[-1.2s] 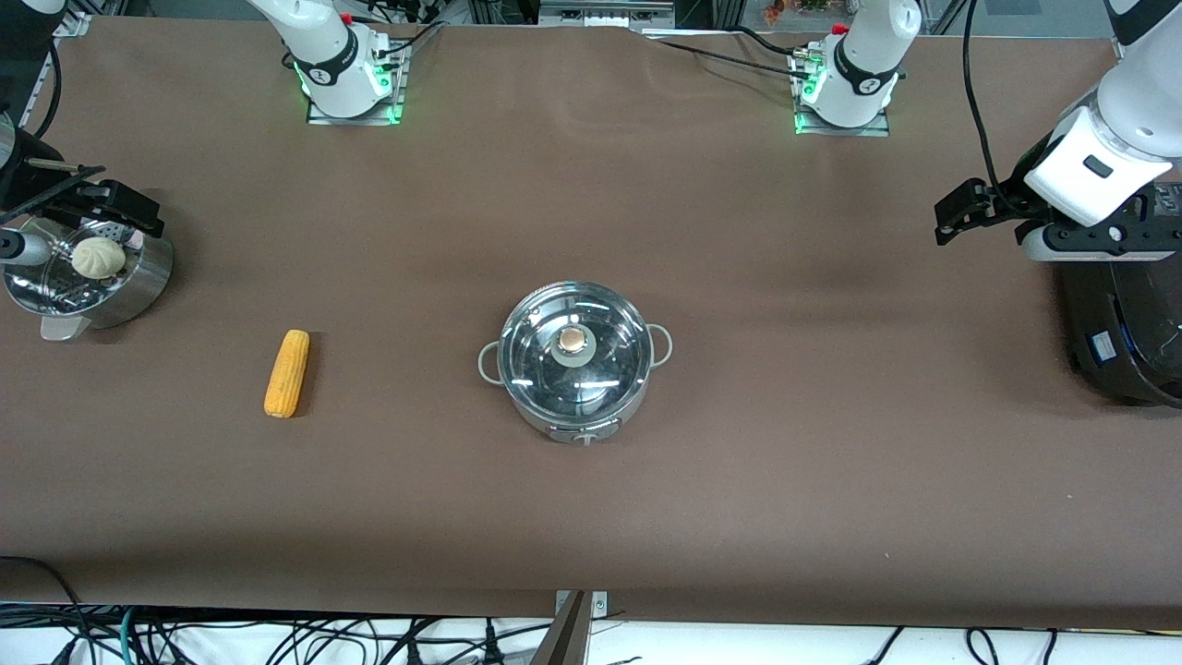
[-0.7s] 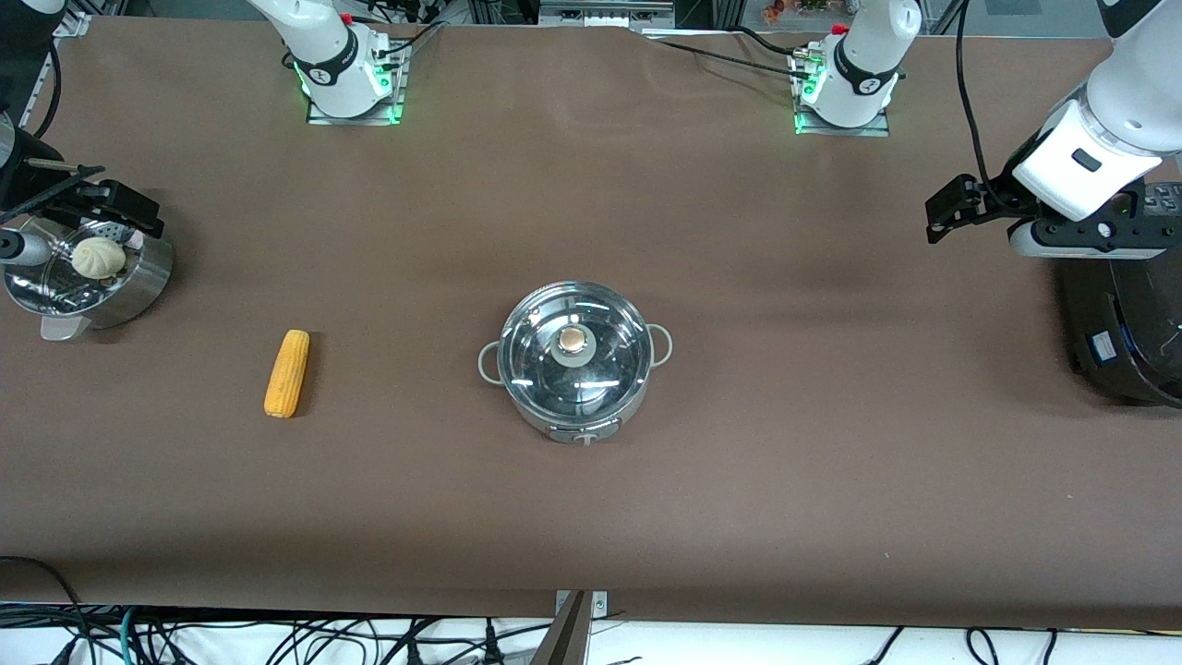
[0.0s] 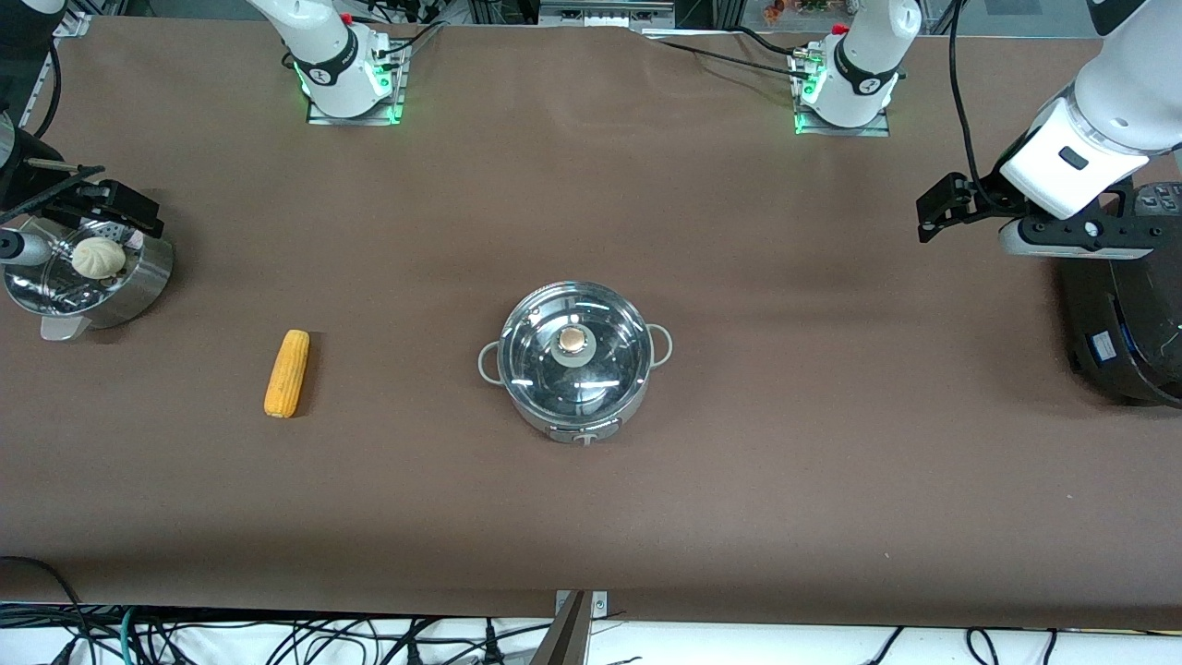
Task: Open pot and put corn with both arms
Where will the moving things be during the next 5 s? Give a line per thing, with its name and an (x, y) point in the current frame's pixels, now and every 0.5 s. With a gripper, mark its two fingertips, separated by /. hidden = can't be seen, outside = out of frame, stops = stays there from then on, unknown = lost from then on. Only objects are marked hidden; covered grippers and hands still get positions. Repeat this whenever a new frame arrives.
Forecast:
yellow corn cob: (286, 373) (286, 373) (286, 373) (286, 373) (286, 373) (286, 373) (286, 373) (280, 372) (264, 368) (365, 341) (476, 322)
glass pot lid with knob: (574, 349) (574, 349) (574, 349) (574, 349) (574, 349) (574, 349) (574, 349) (577, 349) (641, 333) (787, 353) (890, 370)
robot's left gripper: (923, 235)/(998, 238) (923, 235)/(998, 238) (853, 250)/(925, 261) (666, 345)/(730, 361) (587, 359)/(646, 360) (550, 353)/(608, 352) (546, 350)/(593, 351) (556, 349)/(586, 349) (605, 315)/(639, 314) (810, 355)/(846, 359) (885, 374)/(917, 379)
robot's right gripper: (81, 223)/(156, 231) (81, 223)/(156, 231) (81, 225)/(156, 233) (118, 267)/(188, 273) (200, 351)/(256, 356) (249, 369)/(298, 373) (256, 365)/(304, 369) (270, 364)/(293, 367) (261, 363)/(278, 364) (293, 318)/(314, 317) (506, 308)/(527, 306)

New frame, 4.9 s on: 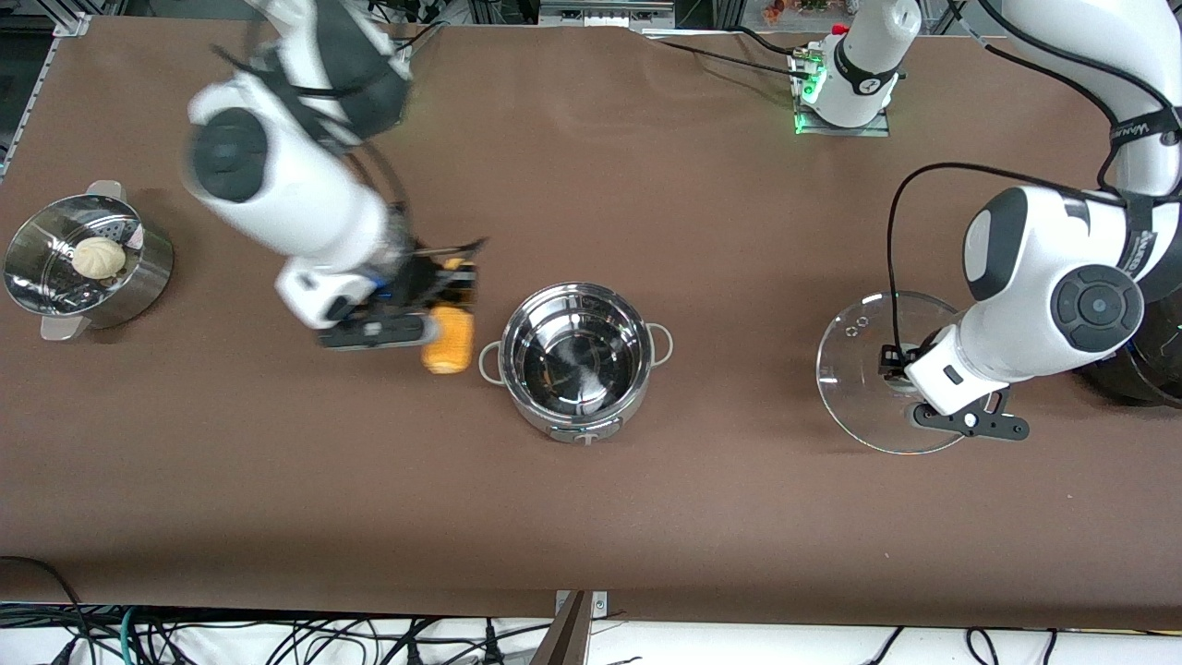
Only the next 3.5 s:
yellow corn cob: (449, 320) (544, 330) (572, 348) (563, 362) (553, 367) stops
glass pot lid with knob: (899, 371) (868, 365) (853, 364) stops
robot's left gripper: (888, 373)/(921, 378) (857, 367)/(885, 371) (842, 358)/(880, 365) (880, 324)/(943, 335) (944, 272)/(1020, 286) (944, 270)/(1021, 279) (942, 261)/(1019, 269) (942, 260)/(1019, 268)
robot's right gripper: (442, 309)/(463, 308) (560, 316)/(579, 313) (561, 339)/(579, 337) (544, 347)/(592, 341) (380, 318)/(444, 323) (178, 293)/(242, 319) (77, 250)/(141, 284) (63, 233)/(137, 248)

